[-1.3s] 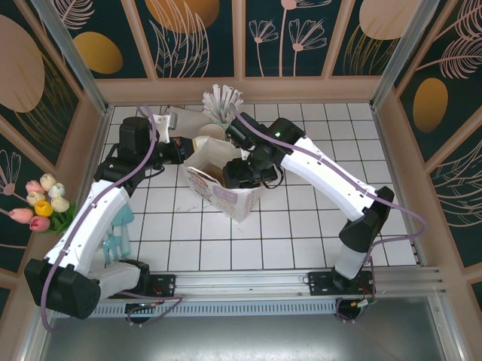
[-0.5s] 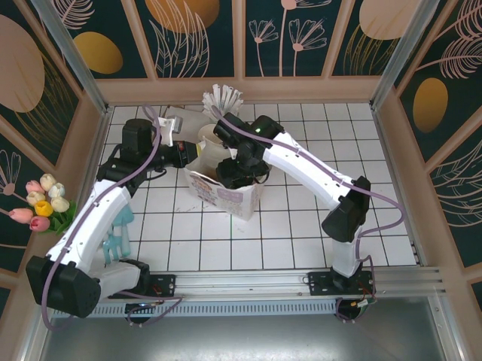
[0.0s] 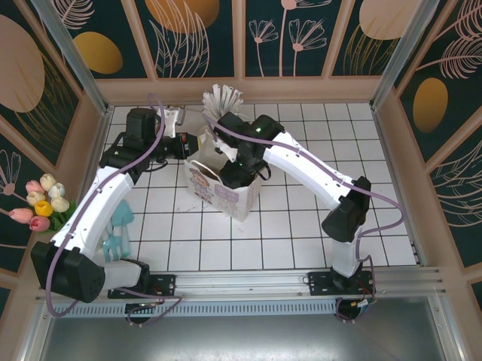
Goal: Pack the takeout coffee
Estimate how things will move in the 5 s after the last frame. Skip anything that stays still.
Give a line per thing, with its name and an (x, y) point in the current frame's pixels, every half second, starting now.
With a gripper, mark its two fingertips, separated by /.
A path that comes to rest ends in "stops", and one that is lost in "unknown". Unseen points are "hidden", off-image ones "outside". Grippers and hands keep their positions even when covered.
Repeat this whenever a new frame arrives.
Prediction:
white printed paper bag: (225, 174) (226, 175) (226, 175) (227, 175) (227, 172) (226, 172) (225, 177) (224, 181) stops
robot's left gripper: (199, 142)/(200, 142) (200, 142)/(201, 142) (202, 141)/(202, 141) (202, 141)/(203, 141) (202, 139)/(202, 139) (202, 141)/(202, 141) (200, 145)/(200, 145) (196, 155)/(196, 155) (194, 158)/(194, 158) stops
robot's right gripper: (232, 185)/(250, 169) (237, 191)/(254, 175) (237, 192)/(254, 175) (238, 194)/(254, 178) (238, 195)/(254, 178) (239, 195)/(255, 179) (238, 197)/(254, 181) (235, 206)/(249, 189) (234, 209)/(248, 192) (234, 209)/(248, 192) (236, 205)/(249, 187)

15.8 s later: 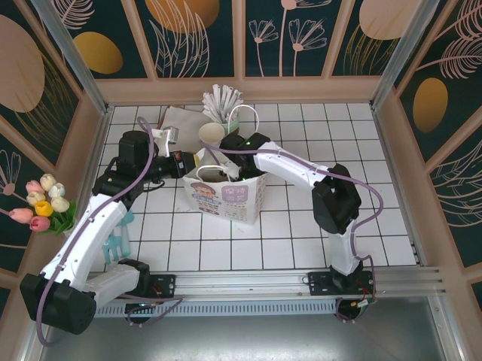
robot's right gripper: (240, 204)/(253, 189) (239, 205)/(252, 189) (238, 204)/(251, 189) (238, 204)/(251, 189) (237, 202)/(250, 187) (238, 202)/(251, 187) (234, 197)/(249, 179) (230, 192)/(246, 172) (230, 193)/(246, 173) (228, 185)/(244, 163) (225, 161)/(246, 138)

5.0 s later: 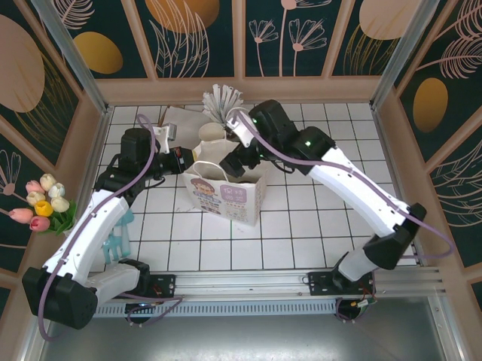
white printed paper bag: (227, 181) (226, 182) (225, 182) (237, 171) (244, 163) (256, 161) (261, 160) stops
coffee cup with black lid: (244, 193) (243, 194) (243, 194) (255, 180) hidden hidden hidden hidden hidden hidden hidden
robot's left gripper: (194, 155)/(195, 155) (194, 153)/(194, 153) (194, 152)/(194, 152) (201, 154)/(202, 154) (199, 145)/(210, 139) (177, 114)/(199, 105) (194, 110)/(209, 105) (213, 99)/(227, 97) (216, 106)/(224, 105) (219, 106)/(219, 106) (201, 74)/(201, 74)
robot's right gripper: (225, 161)/(245, 138) (252, 157)/(277, 151) (259, 168)/(278, 175) (275, 149)/(275, 149) (284, 137)/(284, 137) (304, 128)/(304, 128) (292, 120)/(312, 120) (312, 93)/(343, 98) (316, 96)/(346, 104) (315, 100)/(345, 107) (304, 98)/(330, 101)

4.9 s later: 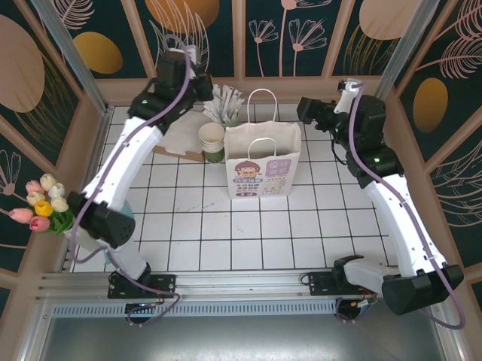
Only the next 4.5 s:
white wrapped straw: (220, 102) (202, 102) (214, 124) (239, 136) (252, 137) hidden hidden hidden hidden hidden
robot's left gripper: (207, 80)/(207, 80) (176, 76)/(176, 76) (185, 118)/(185, 118) (229, 120)/(229, 120) (238, 121)/(238, 121) (244, 129)/(249, 130) (207, 111)/(231, 114) (158, 133)/(183, 123) (163, 133)/(186, 125) (167, 130)/(190, 124)
robot's right gripper: (304, 100)/(331, 103) (305, 97)/(330, 99) (305, 97)/(329, 99) (301, 102)/(325, 104) (300, 106)/(324, 108) (293, 112)/(317, 114) (292, 118)/(316, 120) (292, 126)/(317, 129) (300, 128)/(325, 135) (302, 130)/(327, 138)

